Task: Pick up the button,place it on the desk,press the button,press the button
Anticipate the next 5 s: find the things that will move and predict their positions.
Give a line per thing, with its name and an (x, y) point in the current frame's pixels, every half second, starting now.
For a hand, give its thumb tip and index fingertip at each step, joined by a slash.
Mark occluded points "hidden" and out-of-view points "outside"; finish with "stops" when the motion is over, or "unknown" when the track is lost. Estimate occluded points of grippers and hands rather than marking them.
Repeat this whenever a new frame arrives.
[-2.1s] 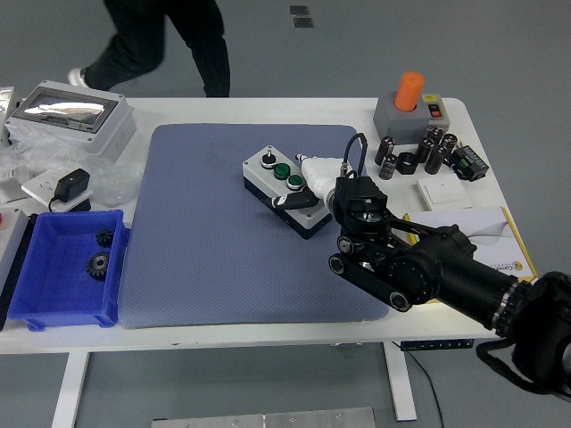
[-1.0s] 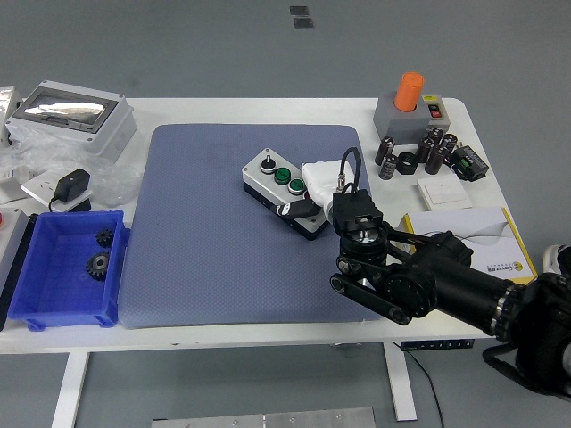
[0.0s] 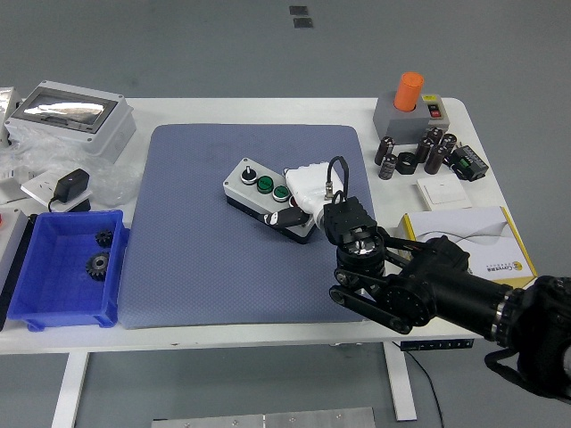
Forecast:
grey push-button control box: (270, 200) (261, 202) (254, 205) (252, 207) (250, 208) (244, 210) (235, 222) (226, 238) (232, 253) (232, 257) (231, 258)
white five-fingered robot hand: (258, 218)/(285, 175) (248, 216)/(275, 175) (241, 216)/(268, 177) (239, 218)/(265, 179) (237, 216)/(263, 180) (230, 216)/(257, 182) (221, 226)/(246, 193) (215, 242)/(238, 208) (222, 252)/(246, 225) (223, 245)/(244, 225) (229, 230)/(244, 226)

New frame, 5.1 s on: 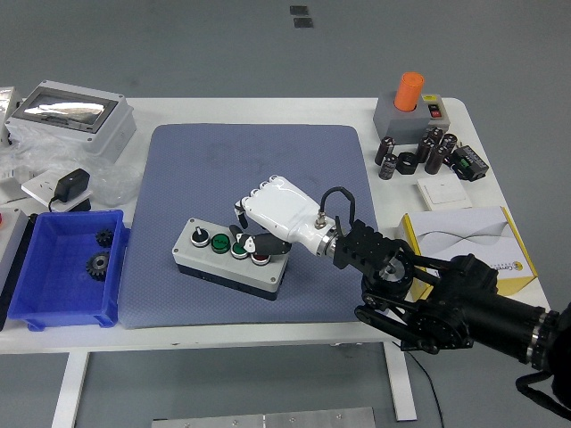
white five-fingered robot hand: (231, 227)/(244, 226) (270, 193)/(272, 191) (263, 216)/(254, 202) (247, 249)/(242, 233) (237, 254)/(244, 246) (231, 256)/(243, 247) (230, 246)/(241, 236) (252, 183)/(248, 183) (302, 155)/(289, 155) (321, 164)/(313, 152) (294, 189)/(299, 159)

